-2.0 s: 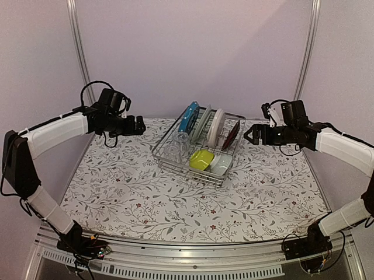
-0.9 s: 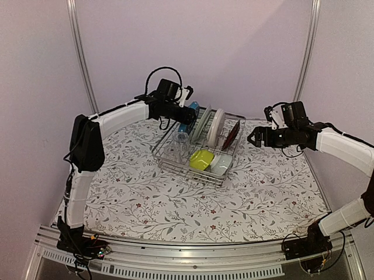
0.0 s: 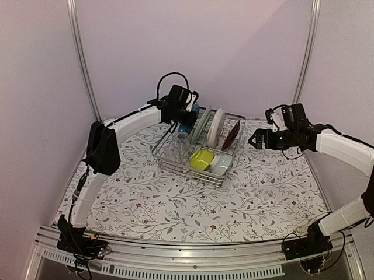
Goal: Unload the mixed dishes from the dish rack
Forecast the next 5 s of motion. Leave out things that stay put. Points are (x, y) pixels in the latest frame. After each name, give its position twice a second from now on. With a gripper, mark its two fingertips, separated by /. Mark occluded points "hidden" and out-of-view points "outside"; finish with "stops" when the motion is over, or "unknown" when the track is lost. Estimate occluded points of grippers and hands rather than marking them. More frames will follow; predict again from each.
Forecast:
blue polka-dot plate: (189, 120) (189, 120) (189, 119) (189, 114) (187, 106) (181, 95) (186, 108) (198, 118) (205, 125) (209, 129) (210, 130)
robot's left gripper: (189, 118)/(195, 120) (190, 120)/(193, 122) (190, 120)/(193, 121) (189, 115)/(193, 116) (189, 106)/(193, 107) (182, 92)/(186, 93) (180, 114)/(184, 118) (195, 130)/(196, 136) (203, 134)/(202, 139) (208, 139)/(207, 143) (209, 137)/(208, 141)
robot's right gripper: (249, 141)/(267, 143) (250, 142)/(268, 144) (250, 142)/(268, 144) (250, 142)/(268, 144) (250, 141)/(268, 143) (251, 136)/(268, 138) (250, 109)/(266, 114) (240, 108)/(252, 117) (231, 125)/(241, 131) (231, 129)/(237, 133) (231, 129)/(235, 132)

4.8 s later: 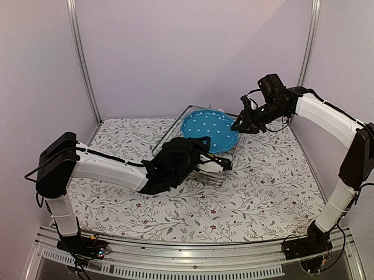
blue polka-dot plate: (210, 131) (210, 129) (211, 128) (213, 127) (217, 125) (236, 119) (263, 122) (271, 135) (272, 140) (270, 141) (269, 141)
robot's left gripper: (209, 138)/(208, 143) (209, 136)/(208, 141) (211, 131)/(209, 138) (212, 122)/(210, 136) (212, 121)/(211, 139) (209, 117)/(209, 141) (205, 112)/(209, 137) (201, 107)/(207, 132) (200, 107)/(207, 132) (199, 106)/(206, 132) (197, 105)/(205, 131)
robot's right gripper: (232, 129)/(235, 131) (231, 128)/(233, 129) (232, 129)/(234, 130) (235, 128)/(236, 129) (237, 126)/(238, 128) (257, 122)/(258, 123) (289, 129)/(290, 130) (295, 141)/(296, 142) (288, 147)/(289, 148) (285, 145)/(286, 146) (284, 141)/(288, 146)

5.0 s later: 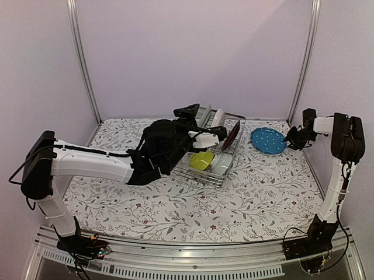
pale green flower plate: (202, 124) (202, 124) (202, 124) (202, 124) (202, 124) (202, 124) (202, 123) (201, 121) (201, 115) (208, 113) (223, 119)
robot's left gripper: (197, 105)/(205, 131) (181, 90)/(196, 114) (174, 82)/(193, 97) (186, 99)/(200, 108) (194, 110)/(205, 117) (198, 118)/(205, 123) (203, 121)/(204, 122) (202, 120)/(203, 120) (202, 112)/(203, 113) (202, 104)/(203, 105) (222, 115)/(222, 116)
robot's right gripper: (284, 141)/(288, 146) (285, 134)/(293, 143) (285, 110)/(299, 122) (284, 109)/(299, 121) (284, 114)/(298, 125) (283, 115)/(298, 126) (283, 116)/(298, 127) (283, 116)/(298, 127) (283, 116)/(298, 127) (283, 114)/(298, 126) (284, 103)/(297, 116)

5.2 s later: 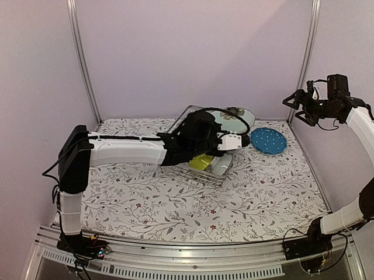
pale green flower plate: (230, 121) (238, 121) (243, 124) (242, 124) (245, 124) (256, 119) (270, 118) (271, 125) (271, 132) (270, 135) (269, 135)
robot's left gripper: (229, 132)/(229, 134) (237, 133)/(237, 135) (241, 140)/(241, 141) (241, 140)/(241, 141) (242, 131)/(240, 143) (242, 126)/(239, 141) (234, 112)/(236, 129) (213, 89)/(223, 108) (203, 86)/(215, 104) (195, 84)/(208, 102) (193, 84)/(207, 102)
robot's right gripper: (283, 102)/(295, 115) (275, 111)/(284, 122) (263, 122)/(268, 128) (264, 125)/(264, 125) (263, 125)/(264, 125) (274, 121)/(274, 122) (291, 123)/(291, 124) (294, 133)/(294, 133) (290, 139)/(290, 139) (286, 138)/(286, 138) (284, 139)/(284, 140)

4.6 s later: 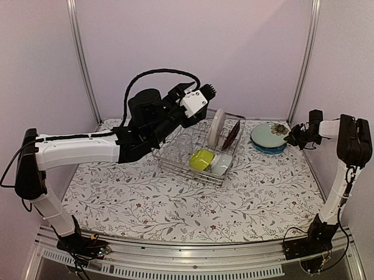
robot's left gripper: (194, 84)/(207, 102) (193, 84)/(207, 102) (193, 84)/(207, 102) (194, 84)/(207, 102) (193, 83)/(207, 101) (197, 77)/(212, 91) (205, 90)/(220, 100) (207, 108)/(224, 117) (207, 117)/(223, 123) (208, 123)/(218, 126) (211, 124)/(216, 125)
robot's right gripper: (286, 139)/(286, 139) (284, 138)/(285, 140) (284, 137)/(287, 142) (285, 140)/(290, 145) (288, 139)/(291, 142) (289, 132)/(293, 136) (288, 123)/(293, 127) (290, 119)/(295, 123) (289, 122)/(295, 126) stops

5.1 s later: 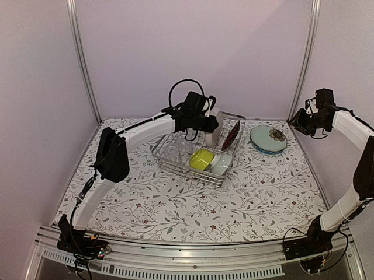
cream plate with blue rings: (214, 128) (213, 128) (213, 125) (212, 115) (202, 95) (216, 117) (223, 118) (227, 120) (228, 123) (230, 127) (230, 128)
robot's left gripper: (211, 124)/(216, 125) (212, 125)/(216, 125) (213, 121)/(216, 122) (212, 111)/(216, 112) (202, 95)/(205, 98) (213, 126)/(214, 131) (221, 127)/(221, 132) (226, 132)/(226, 137) (228, 137)/(227, 142) stops
robot's right gripper: (289, 123)/(295, 127) (289, 123)/(295, 127) (286, 120)/(297, 129) (284, 117)/(299, 129) (282, 106)/(295, 119) (269, 97)/(280, 111) (250, 111)/(260, 122) (249, 121)/(255, 126) (250, 131)/(256, 134) (250, 131)/(254, 134) (249, 131)/(251, 132)

